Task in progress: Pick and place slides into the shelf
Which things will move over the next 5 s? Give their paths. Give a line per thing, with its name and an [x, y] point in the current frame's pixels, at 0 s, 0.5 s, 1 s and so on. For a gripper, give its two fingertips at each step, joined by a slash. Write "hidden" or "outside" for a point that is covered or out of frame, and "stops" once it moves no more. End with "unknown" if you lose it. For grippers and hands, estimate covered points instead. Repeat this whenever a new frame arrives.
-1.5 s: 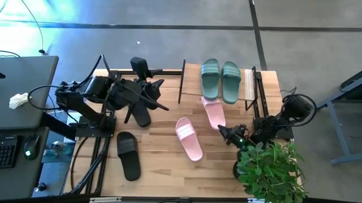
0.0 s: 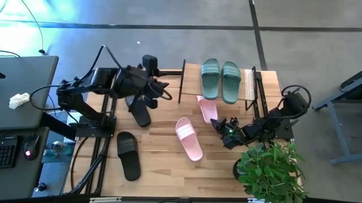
pink slide: [208, 109] [207, 106] [207, 104] [200, 107] [197, 109] stops
robot's left gripper: [170, 74]/[169, 82] [171, 72]/[170, 81] [172, 81]/[170, 89] [179, 111]/[177, 114] [184, 128]/[183, 129] [191, 124]/[189, 130] [194, 121]/[192, 126] [196, 121]/[194, 125] [195, 117]/[193, 121] [196, 119]/[193, 126] [196, 121]/[195, 123]
robot's right gripper: [211, 120]/[211, 121] [212, 113]/[212, 113] [207, 113]/[207, 113] [202, 119]/[202, 119] [200, 122]/[200, 122] [199, 123]/[199, 123] [198, 120]/[198, 120] stops

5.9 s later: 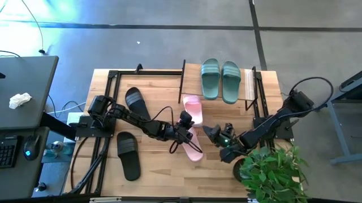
pink slide: [193, 111] [201, 113] [208, 115] [219, 113] [228, 113] [232, 115] [235, 112] stops
pink slide: [189, 139] [189, 139] [189, 139] [194, 140] [198, 140] stops
robot's left gripper: [194, 122]/[193, 123] [195, 124]/[194, 125] [202, 128]/[202, 129] [219, 129]/[219, 129] [224, 127]/[223, 128] [231, 129]/[230, 130] [231, 123]/[231, 123] [231, 125]/[231, 126] [231, 124]/[230, 126] [232, 123]/[229, 127] [232, 122]/[228, 129]
robot's right gripper: [203, 126]/[204, 128] [207, 112]/[208, 112] [217, 90]/[217, 90] [225, 82]/[225, 82] [227, 83]/[227, 83] [228, 84]/[228, 84] [228, 85]/[228, 85] stops

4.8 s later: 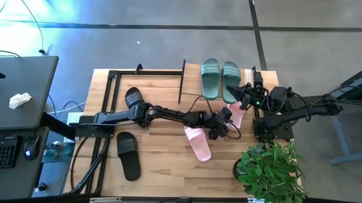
robot's left gripper: [232, 122]/[229, 128] [230, 122]/[226, 130] [229, 123]/[223, 131] [217, 126]/[213, 132] [206, 138]/[206, 138] [203, 132]/[203, 133] stops
robot's right gripper: [227, 87]/[227, 87] [227, 87]/[227, 87] [226, 87]/[226, 87] [234, 88]/[234, 88] [243, 98]/[243, 98] [235, 122]/[235, 122] [233, 128]/[233, 128] [232, 130]/[232, 130] [230, 129]/[230, 129] [231, 122]/[231, 122] [236, 118]/[236, 118]

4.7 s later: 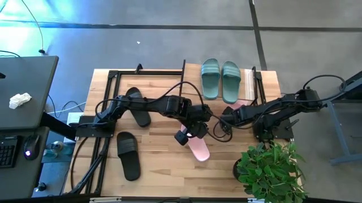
pink slide: [236, 113] [237, 111] [237, 111] [238, 109] [238, 109] [238, 109] [238, 109] [238, 109] [238, 105] [239, 101] [239, 101]
robot's left gripper: [201, 133]/[201, 133] [201, 133]/[201, 133] [201, 133]/[201, 133] [205, 133]/[204, 133] [205, 133]/[205, 133] [203, 133]/[203, 133] [202, 133]/[202, 133] [202, 133]/[202, 133] [202, 133]/[202, 133] [202, 134]/[202, 134] [195, 126]/[195, 126]
robot's right gripper: [232, 120]/[232, 120] [236, 118]/[236, 118] [238, 118]/[238, 118] [242, 114]/[242, 114] [239, 115]/[239, 115] [241, 132]/[241, 132] [239, 131]/[239, 131] [237, 128]/[237, 128] [236, 121]/[236, 121] [237, 117]/[237, 117] [229, 126]/[229, 126]

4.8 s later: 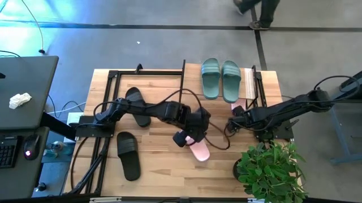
robot's left gripper: [198, 132]/[198, 132] [193, 129]/[193, 129] [186, 126]/[186, 126] [179, 137]/[179, 137] [155, 171]/[155, 171] [156, 148]/[156, 148] [184, 131]/[184, 131] [198, 135]/[198, 135] [195, 134]/[195, 134] [195, 143]/[194, 146] [194, 132]/[192, 142]
robot's right gripper: [236, 122]/[236, 122] [227, 109]/[227, 109] [236, 99]/[236, 99] [237, 100]/[237, 100] [237, 100]/[237, 100] [238, 95]/[238, 95] [238, 97]/[238, 97] stops

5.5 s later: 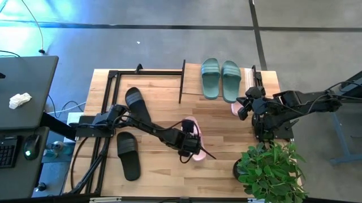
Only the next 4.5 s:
pink slide: [194, 139] [193, 136] [198, 135] [204, 124] [202, 103] [201, 87] [210, 79] [210, 74] stops
robot's left gripper: [192, 131]/[191, 138] [192, 130]/[192, 130] [196, 130]/[196, 130] [206, 120]/[206, 120] [202, 98]/[202, 98] [200, 79]/[200, 79] [210, 73]/[210, 73] [209, 67]/[209, 67] stops
robot's right gripper: [237, 99]/[237, 99] [237, 99]/[237, 99] [237, 103]/[237, 103] [233, 118]/[233, 118] [225, 123]/[225, 123] [227, 113]/[227, 113] [224, 110]/[223, 110] [223, 107]/[221, 107] [213, 106]/[212, 105] [212, 102]/[211, 102]

